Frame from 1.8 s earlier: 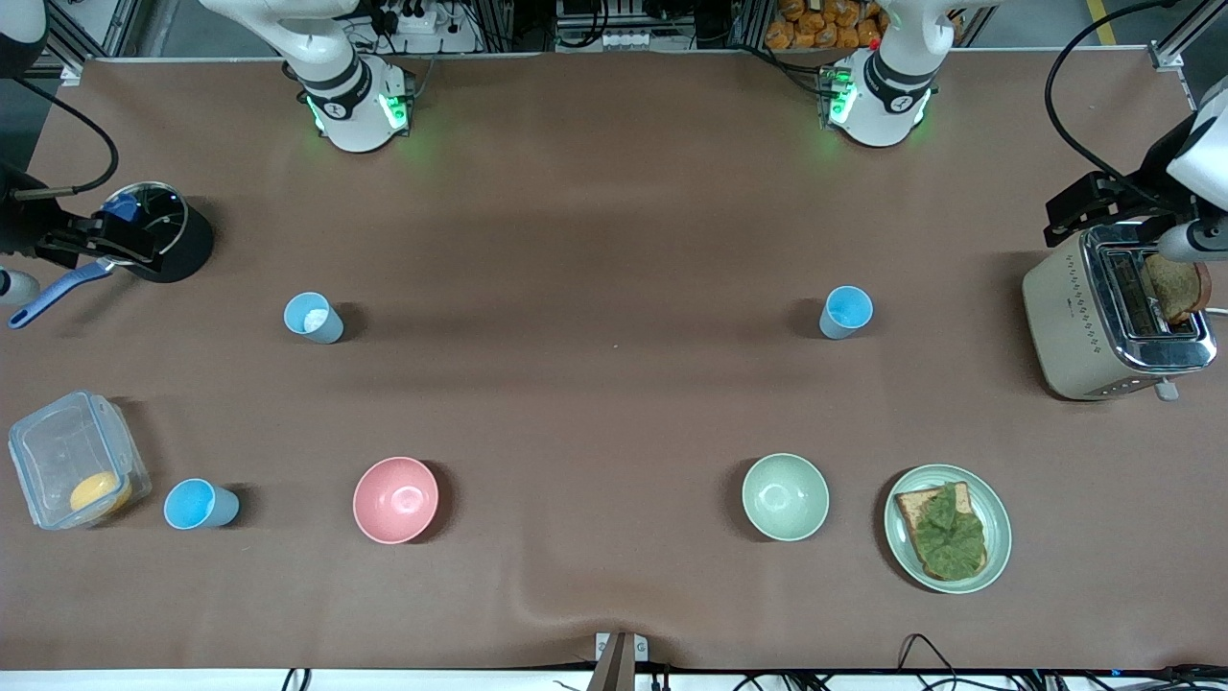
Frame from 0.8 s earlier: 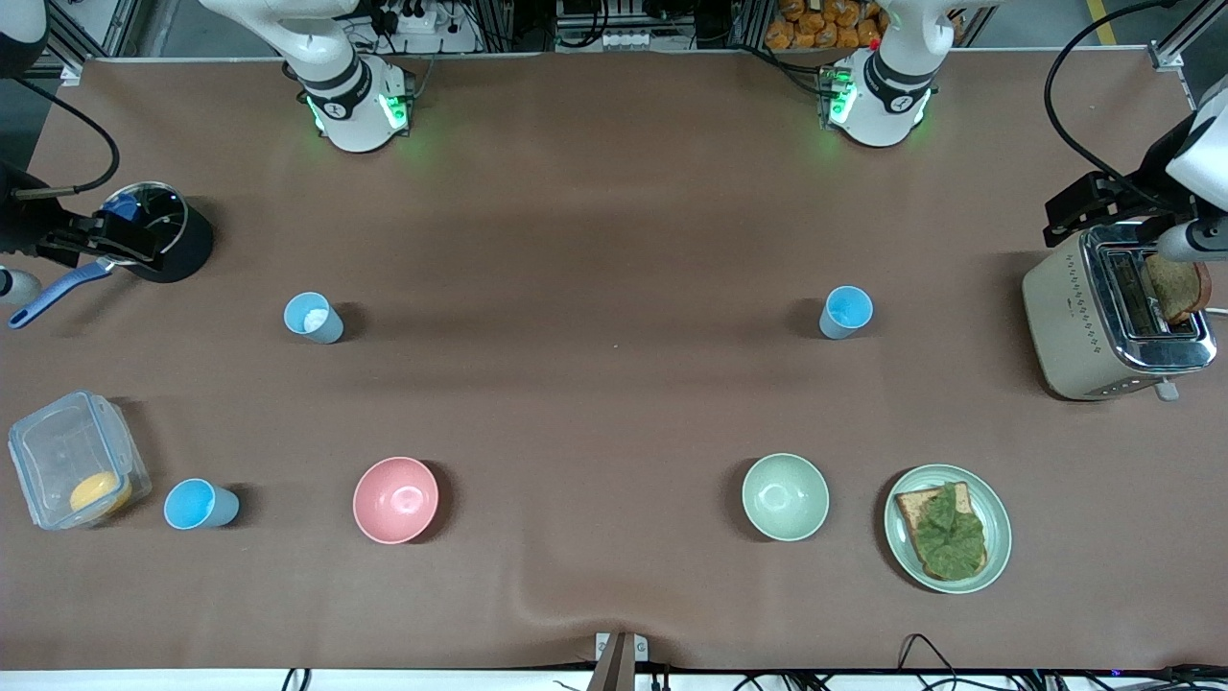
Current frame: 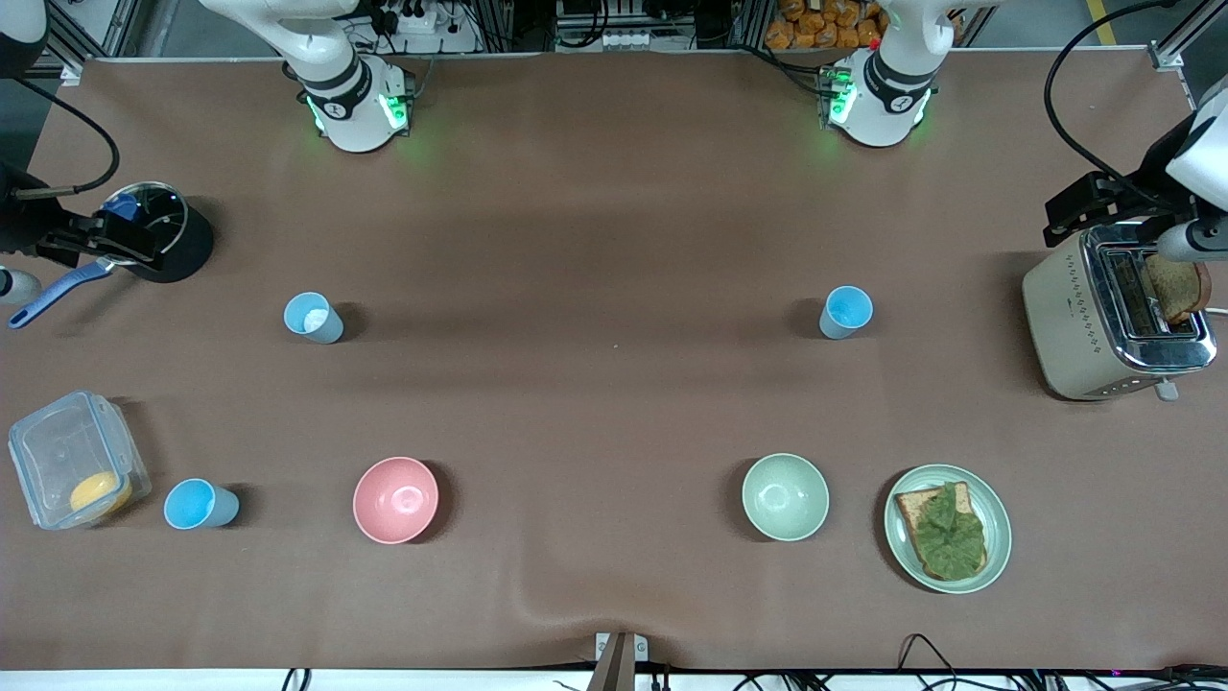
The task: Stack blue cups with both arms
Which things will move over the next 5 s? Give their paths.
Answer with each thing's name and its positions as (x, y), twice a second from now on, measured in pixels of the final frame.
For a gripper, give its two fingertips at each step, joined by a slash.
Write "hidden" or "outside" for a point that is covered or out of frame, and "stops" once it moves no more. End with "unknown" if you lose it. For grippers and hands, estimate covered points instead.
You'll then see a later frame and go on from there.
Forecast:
light blue cup with white inside: (313, 317) (313, 317) (313, 317) (313, 317) (313, 317) (313, 317) (313, 317) (313, 317) (313, 317) (341, 316) (399, 316)
robot's right gripper: (80, 260)/(158, 263) (80, 260)/(158, 263) (80, 260)/(158, 263) (80, 260)/(159, 263) (97, 269)/(172, 272) (150, 302)/(215, 304) (200, 324)/(256, 320) (232, 321)/(284, 314) (255, 320)/(303, 313) (279, 315)/(303, 311) (300, 311)/(301, 311)

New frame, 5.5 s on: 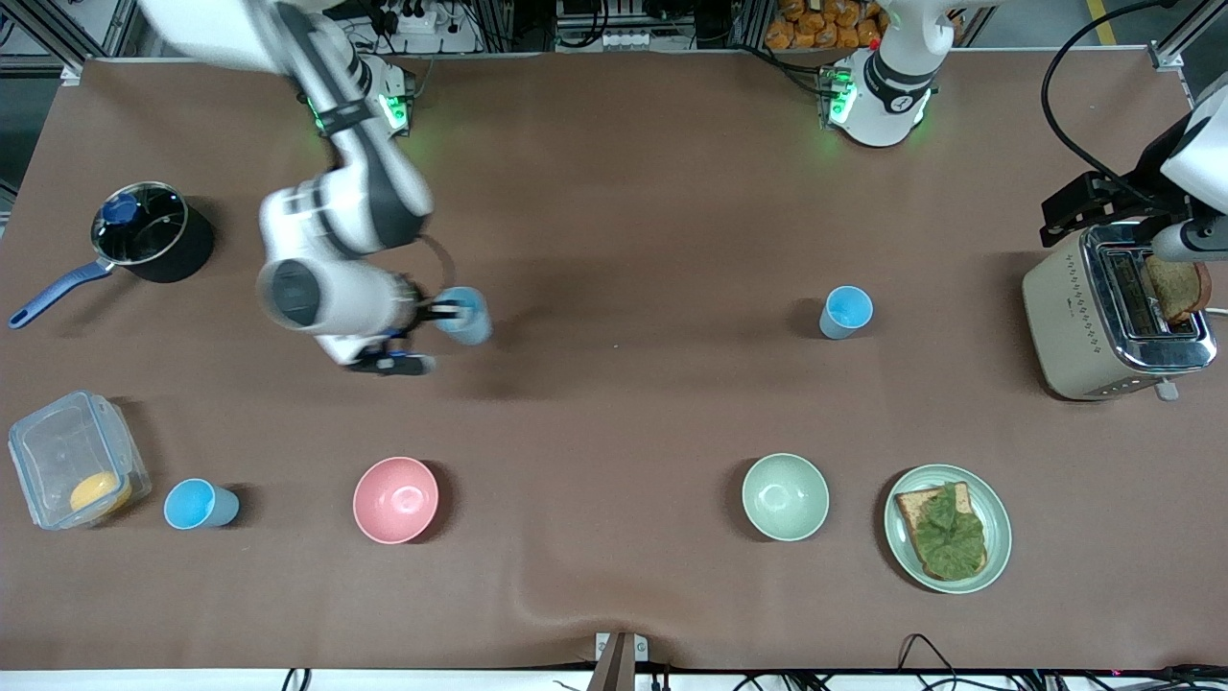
light blue cup with white inside: (462, 315) (611, 316) (675, 310) (690, 310) stops
robot's left gripper: (1047, 240)/(1132, 237) (1046, 240)/(1131, 237) (1044, 239)/(1130, 237) (1040, 239)/(1125, 237) (1033, 246)/(1118, 245) (959, 302)/(1030, 304) (932, 305)/(997, 308) (866, 324)/(923, 321) (820, 315)/(872, 314) (794, 305)/(844, 303) (797, 312)/(835, 311)
robot's right gripper: (443, 311)/(445, 311) (600, 302)/(601, 303) (661, 302)/(662, 302) (673, 301)/(683, 303) (648, 306)/(694, 317) (548, 312)/(601, 326) (406, 333)/(462, 345) (269, 350)/(327, 358) (170, 331)/(239, 339) (55, 250)/(131, 265) (59, 236)/(134, 250)

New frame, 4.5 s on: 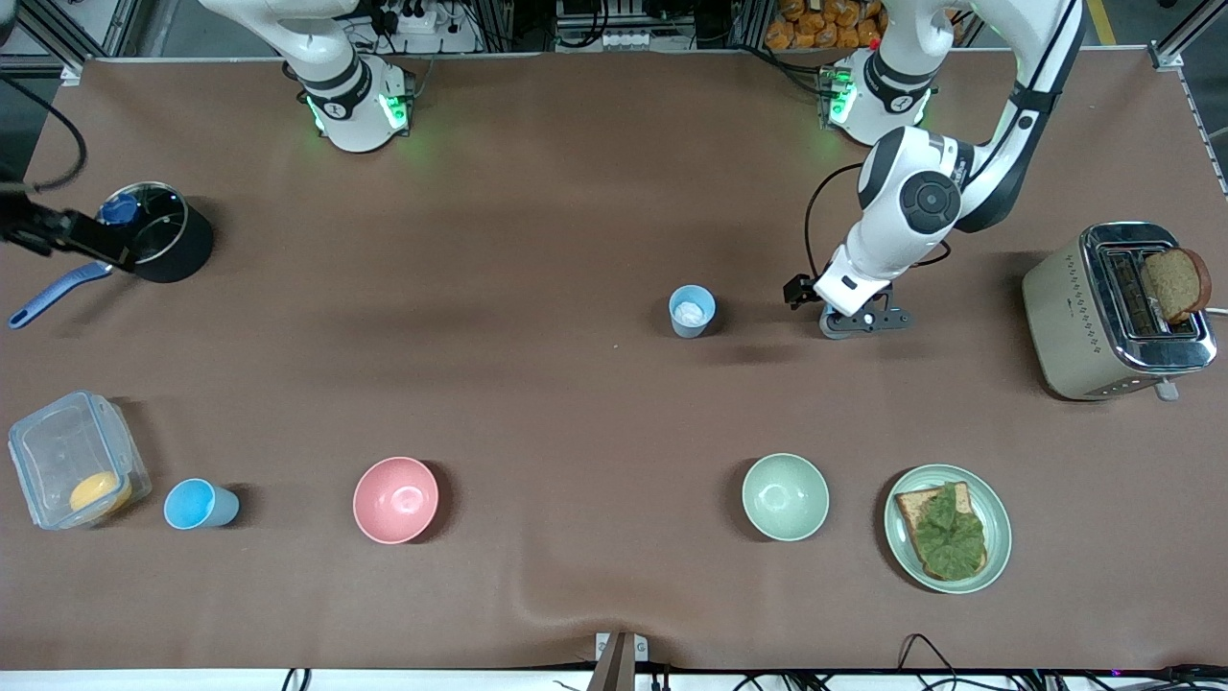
blue cup: (844, 311) (846, 313) (849, 315) (832, 318) (748, 301) (689, 292) (692, 299) stops
robot's left gripper: (794, 305)/(844, 303) (796, 312)/(836, 310) (829, 318)/(832, 318) (837, 323)/(839, 323) (724, 290)/(726, 291) (656, 276)/(658, 276) (677, 299)/(679, 299) (677, 298)/(679, 298) (678, 298)/(679, 298) (668, 297)/(689, 299) (687, 314)/(720, 315)

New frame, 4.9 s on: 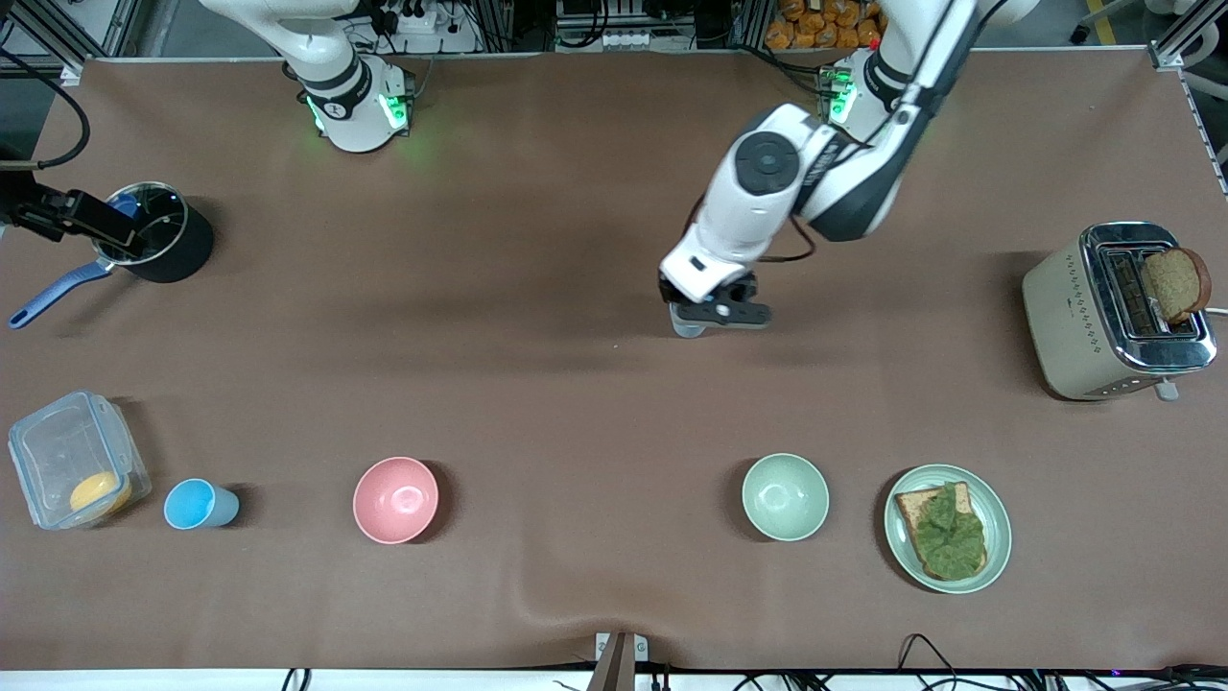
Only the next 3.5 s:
robot's left gripper: (679, 309)/(709, 311) (778, 326)/(838, 318) (917, 314)/(981, 297) (1074, 258)/(1151, 240) (1070, 250)/(1148, 233) stops
robot's right gripper: (65, 235)/(139, 248) (68, 234)/(142, 248) (71, 234)/(145, 247) (83, 235)/(157, 246) (84, 234)/(159, 245) (89, 233)/(164, 244) stops

